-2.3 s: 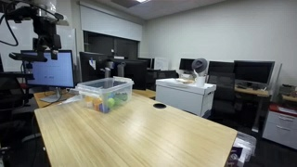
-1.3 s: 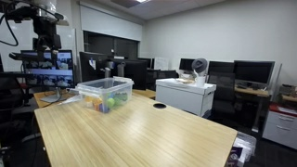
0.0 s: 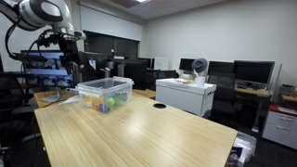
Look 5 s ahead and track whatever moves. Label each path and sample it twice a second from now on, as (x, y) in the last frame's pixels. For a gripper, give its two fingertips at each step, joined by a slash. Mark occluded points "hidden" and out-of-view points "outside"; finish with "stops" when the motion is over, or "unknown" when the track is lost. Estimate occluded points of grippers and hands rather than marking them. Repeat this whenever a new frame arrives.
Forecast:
gripper: (81, 73)/(71, 75) (93, 77)/(85, 78) (102, 78)/(95, 77) (105, 86)/(98, 85) (108, 95)/(100, 93) (111, 95)/(104, 93) (113, 97)/(106, 95) (114, 97)/(107, 95) (107, 94)/(105, 94) (105, 91)/(101, 91) (110, 94)/(101, 93)

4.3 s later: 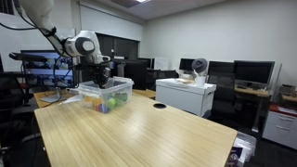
green and blue toy block: (107, 101) (107, 101) (107, 101) (107, 101) (107, 101) (107, 101) (107, 97) (108, 82) (113, 77) (115, 96) (112, 116)
gripper: (104, 90)/(102, 90) (108, 93)/(101, 93) (113, 95)/(103, 95) (114, 94)/(105, 94) (114, 94)/(105, 94) (113, 96)/(107, 96) (113, 95)/(107, 95) (112, 83)/(106, 84) (119, 74)/(112, 75) (121, 89)/(114, 91) (121, 98)/(111, 100)

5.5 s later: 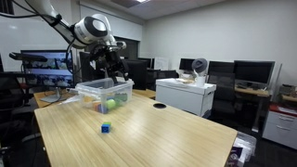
gripper: (127, 80)/(117, 83) (115, 83)/(107, 83) (107, 90)/(99, 89) (108, 97)/(99, 96) (108, 100)/(99, 99) (106, 102)/(100, 101) (106, 100)/(105, 100) (110, 89)/(108, 89) (109, 97)/(101, 97) (108, 99)/(98, 98) (107, 99)/(97, 98)

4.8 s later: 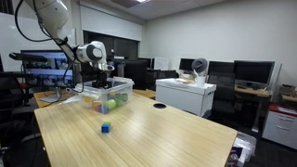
gripper: (108, 97)/(98, 97) (105, 102)/(95, 102) (105, 104)/(95, 103) (105, 107)/(95, 106) (103, 108)/(96, 107) (102, 108)/(101, 108) (103, 109)/(99, 108) (105, 107)/(96, 106) (107, 105)/(98, 104) stops

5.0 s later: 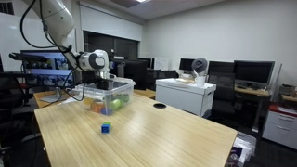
gripper: (108, 106)/(99, 106) (106, 107)/(102, 107) (105, 106)/(105, 106) (108, 96)/(108, 96) (109, 85)/(109, 85) (111, 83)/(108, 84) (109, 88)/(102, 88) (106, 100)/(96, 100) (110, 100)/(101, 99) (113, 102)/(103, 102) (114, 103)/(104, 103)

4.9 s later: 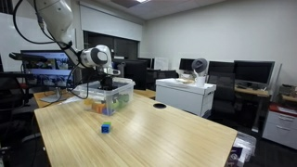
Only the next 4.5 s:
gripper: (114, 103)/(104, 103) (113, 104)/(107, 104) (113, 102)/(110, 102) (114, 103)/(111, 104) (117, 103)/(107, 104) (117, 102)/(106, 103) (117, 103)/(106, 104) (114, 105)/(108, 106) (112, 106)/(111, 106) (115, 106)/(109, 106)

